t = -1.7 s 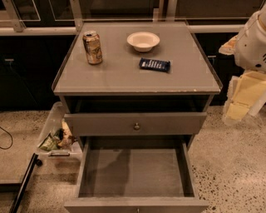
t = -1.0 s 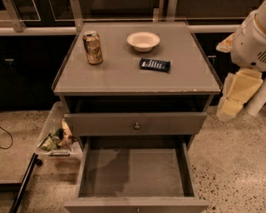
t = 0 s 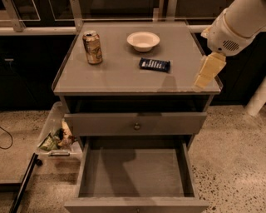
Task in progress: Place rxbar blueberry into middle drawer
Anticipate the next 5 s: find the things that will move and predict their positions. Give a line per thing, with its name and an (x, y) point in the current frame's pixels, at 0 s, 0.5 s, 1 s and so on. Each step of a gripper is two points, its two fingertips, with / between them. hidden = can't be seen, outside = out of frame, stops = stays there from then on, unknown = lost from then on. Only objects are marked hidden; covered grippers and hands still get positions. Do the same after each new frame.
robot gripper with yellow fingers: (197, 89)/(202, 34) (192, 82)/(198, 31) (186, 76)/(194, 29) (181, 71)/(191, 28) (175, 69)/(187, 33) (168, 69)/(183, 38) (161, 72)/(176, 42) (156, 75)/(171, 45) (155, 76)/(168, 47) (155, 74)/(167, 50) (155, 71)/(160, 57)

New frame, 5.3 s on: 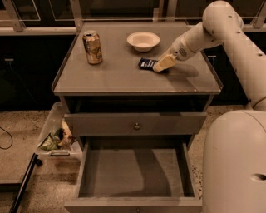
dark blue rxbar blueberry bar: (154, 65) (154, 65) (154, 65) (154, 66) (155, 69) (158, 83) (164, 99) (169, 112) (173, 126) (164, 141) (159, 156)
robot gripper with yellow fingers: (155, 69)/(159, 59) (155, 69)/(159, 59) (155, 69)/(159, 60) (155, 71)/(159, 61) (157, 74)/(160, 63) (160, 85)/(161, 74) (165, 91)/(166, 85) (172, 103)/(172, 99) (175, 118)/(176, 114) (167, 133)/(167, 129) (160, 149)/(160, 146)

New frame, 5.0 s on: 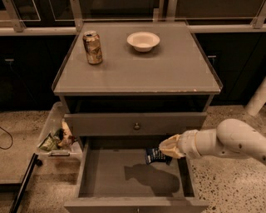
dark blue rxbar blueberry bar: (159, 156) (157, 159) (154, 160) (148, 161) (143, 163) (142, 164) stops
robot gripper with yellow fingers: (160, 149)/(160, 146) (158, 152)/(158, 149) (155, 154)/(155, 151) (150, 157)/(150, 154) (145, 159)/(145, 156) (144, 161)/(144, 158) (145, 162)/(145, 159) (144, 166)/(147, 157) (143, 177)/(156, 147) (148, 180)/(160, 144) (153, 183)/(164, 141)

